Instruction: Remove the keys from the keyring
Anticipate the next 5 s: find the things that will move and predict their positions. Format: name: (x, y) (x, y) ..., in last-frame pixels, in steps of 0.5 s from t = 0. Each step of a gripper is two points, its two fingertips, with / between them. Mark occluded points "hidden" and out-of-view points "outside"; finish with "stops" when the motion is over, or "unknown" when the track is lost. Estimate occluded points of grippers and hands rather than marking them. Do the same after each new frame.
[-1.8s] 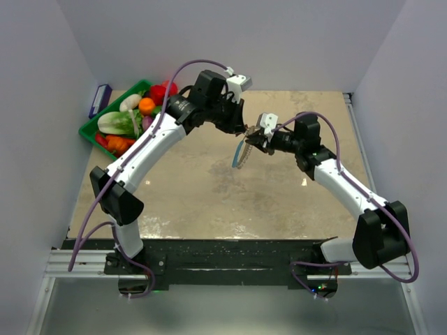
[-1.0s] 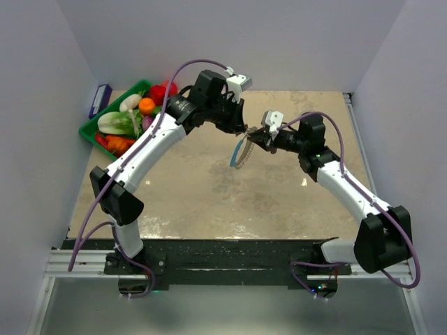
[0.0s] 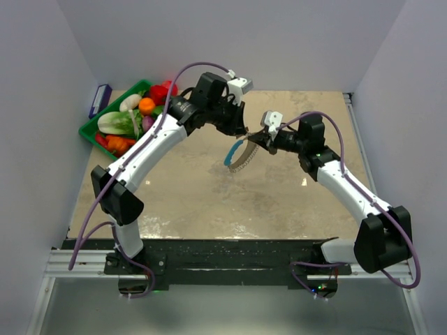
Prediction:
large metal keyring with blue handle: (241, 153) (242, 149) (243, 150) (242, 152) (243, 153) (241, 152) (241, 154) (239, 156) (238, 157) (240, 169) (245, 186)
key with red tag: (240, 136) (242, 137) (242, 137) (242, 139) (243, 141) hidden (243, 147) (242, 149) (242, 149) (252, 164) (270, 190)
robot's left gripper: (244, 132)/(245, 132) (246, 134)/(247, 134) (246, 133)/(246, 134) (247, 135)/(248, 136) (249, 137)/(250, 137) (250, 135)/(254, 138) (250, 132)/(253, 135) (221, 128)/(223, 130) (230, 140)/(231, 141) (232, 141)/(233, 142) (231, 161)/(232, 162)
robot's right gripper: (249, 137)/(249, 137) (249, 137)/(249, 137) (249, 138)/(249, 138) (248, 139)/(248, 139) (248, 141)/(248, 141) (247, 141)/(247, 141) (246, 140)/(246, 140) (244, 141)/(244, 141) (244, 141)/(244, 141) (242, 138)/(242, 138) (276, 136)/(278, 131)

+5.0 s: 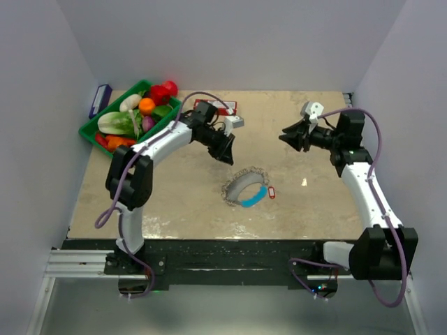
large metal keyring with blue handle: (246, 187) (246, 187) (246, 187) (246, 187) (246, 187) (246, 187) (246, 188) (246, 188) (249, 185) (271, 159) (252, 173)
key with red tag: (272, 193) (272, 193) (272, 193) (272, 193) (272, 193) (272, 193) (272, 192) (272, 191) (272, 186) (277, 161) (261, 162)
robot's left gripper: (232, 162)/(233, 163) (262, 167)/(263, 169) (261, 182)/(261, 184) (260, 183)/(261, 186) (262, 180)/(261, 183) (266, 179)/(266, 183) (266, 179)/(265, 183) (265, 182)/(265, 182) (267, 179)/(267, 179) (265, 152)/(265, 152) (265, 151)/(265, 151)
robot's right gripper: (278, 137)/(281, 131) (293, 151)/(299, 142) (295, 151)/(301, 143) (295, 151)/(301, 142) (295, 151)/(301, 142) (295, 152)/(301, 142) (295, 152)/(301, 142) (295, 152)/(301, 142) (294, 155)/(300, 145) (292, 160)/(297, 139) (289, 161)/(293, 135)

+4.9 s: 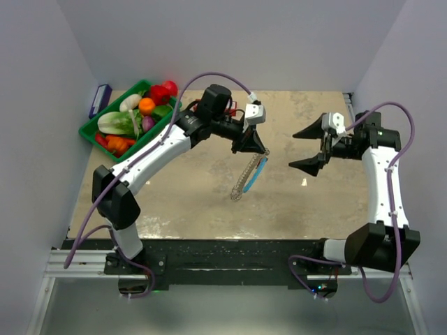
large metal keyring with blue handle: (251, 174) (266, 162) (265, 167) (261, 174) (265, 167) (258, 175) (256, 178) (259, 175) (262, 173) (258, 176) (259, 171)
robot's left gripper: (265, 151)/(265, 151) (264, 153)/(264, 153) (264, 153)/(264, 153) (267, 154)/(267, 154) (269, 158)/(269, 158) (263, 162)/(263, 162) (262, 160)/(262, 160) (269, 150)/(269, 150) stops
robot's right gripper: (289, 163)/(293, 136) (289, 156)/(292, 135) (290, 162)/(295, 139) (273, 161)/(281, 139) (274, 161)/(277, 146) (277, 165)/(279, 153) (276, 173)/(276, 159) (269, 176)/(269, 166) (273, 157)/(274, 151) stops

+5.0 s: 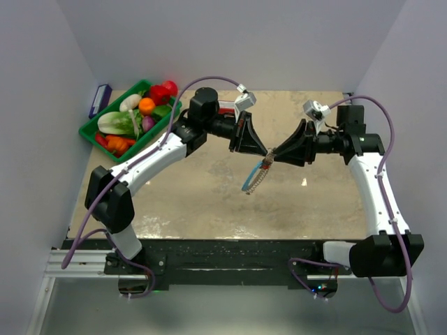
large metal keyring with blue handle: (259, 172) (261, 167) (260, 169) (262, 168) (263, 169) (265, 171) (267, 170) (266, 173) (266, 170) (267, 172) (268, 174)
key with red tag: (265, 167) (267, 161) (268, 162) (269, 163) (267, 164) (271, 163) (272, 161) (271, 164) (272, 162) stops

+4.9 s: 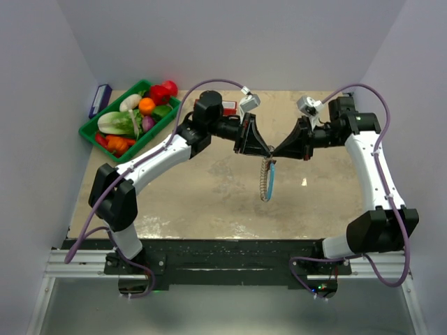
large metal keyring with blue handle: (267, 174) (271, 169) (275, 163) (272, 164) (273, 169) (276, 172) (273, 167) (271, 170) stops
robot's left gripper: (271, 154)/(271, 154) (271, 150)/(271, 152) (270, 144)/(270, 146) (276, 143)/(276, 146) (275, 146)/(275, 150) (275, 151)/(275, 154) (275, 150)/(275, 154) (275, 150)/(275, 153) (276, 151)/(276, 154) stops
robot's right gripper: (272, 152)/(272, 152) (272, 142)/(272, 142) (280, 141)/(280, 141) (276, 150)/(276, 150) stops

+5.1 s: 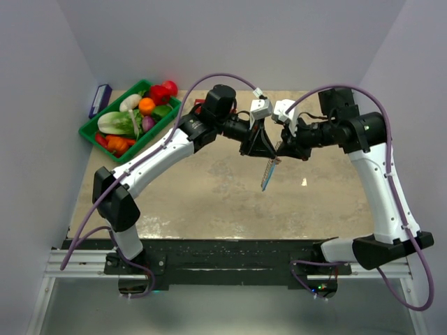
large metal keyring with blue handle: (272, 167) (272, 172) (280, 171) (275, 170) (273, 172) (272, 174) (272, 175) (273, 175) (273, 175) (265, 166) (266, 167)
robot's right gripper: (278, 152)/(278, 152) (278, 153)/(278, 153) (278, 155)/(278, 155) (278, 154)/(278, 154) (277, 154)/(277, 154) (277, 155)/(277, 155) (276, 155)/(276, 155) (275, 158)/(277, 151) (288, 158)/(292, 143) (277, 172)/(279, 160) (269, 167)/(272, 154)

